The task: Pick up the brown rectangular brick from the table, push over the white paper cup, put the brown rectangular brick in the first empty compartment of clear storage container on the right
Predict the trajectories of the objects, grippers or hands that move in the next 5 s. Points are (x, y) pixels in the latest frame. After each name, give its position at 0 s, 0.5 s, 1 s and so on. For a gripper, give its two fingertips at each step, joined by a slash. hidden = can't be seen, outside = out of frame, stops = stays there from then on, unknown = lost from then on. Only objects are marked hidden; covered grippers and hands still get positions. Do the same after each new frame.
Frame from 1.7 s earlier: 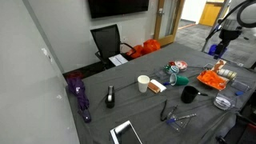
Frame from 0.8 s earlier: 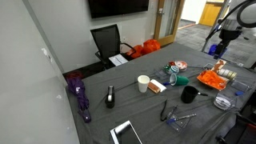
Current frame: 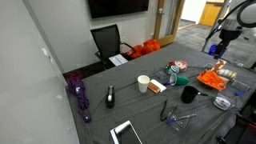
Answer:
gripper: (221, 52)/(216, 58) (221, 52)/(216, 58) (220, 52)/(215, 58) (204, 57)/(199, 64) (186, 69)/(180, 76) (174, 77)/(168, 84) (169, 81)/(162, 86) (169, 81)/(161, 86) (163, 85)/(156, 90) (161, 85)/(153, 90) (160, 85)/(152, 91)

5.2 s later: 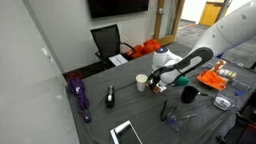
brown rectangular brick: (153, 87) (153, 87) (155, 87) (158, 86) (163, 80) (170, 73) (172, 70) (166, 75) (160, 80) (159, 79) (158, 77)
gripper: (159, 86)/(153, 90) (158, 86)/(154, 89) (159, 87)/(156, 89) (162, 86)/(159, 89) (161, 85)/(158, 88) (170, 77)/(166, 81) (185, 61)/(180, 64) (174, 76)/(168, 78) (163, 81)/(157, 82) (160, 76)/(154, 76) (162, 74)/(156, 75)

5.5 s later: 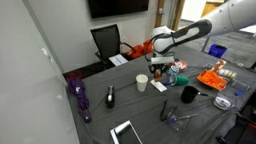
brown rectangular brick: (158, 76) (152, 83) (145, 87) (144, 89) (146, 85) (161, 71) (178, 58) (172, 62) (172, 63) (171, 64) (168, 65)
white paper cup: (141, 82) (140, 82) (130, 89) stops
gripper: (161, 77)/(155, 77) (156, 86)/(150, 86) (148, 89)/(143, 88) (147, 92)/(141, 91) (148, 90)/(143, 90) (164, 72)/(159, 72) (185, 58)/(179, 58) (176, 62)/(170, 61) (175, 63)/(169, 61) (175, 66)/(169, 64) (171, 66)/(166, 65)

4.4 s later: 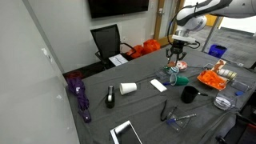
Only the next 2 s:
brown rectangular brick: (172, 64) (169, 64) (164, 68) (163, 71) (162, 73)
gripper: (175, 65)/(169, 64) (172, 66)/(167, 64) (167, 69)/(162, 67) (165, 71)/(160, 69) (170, 70)/(162, 68)

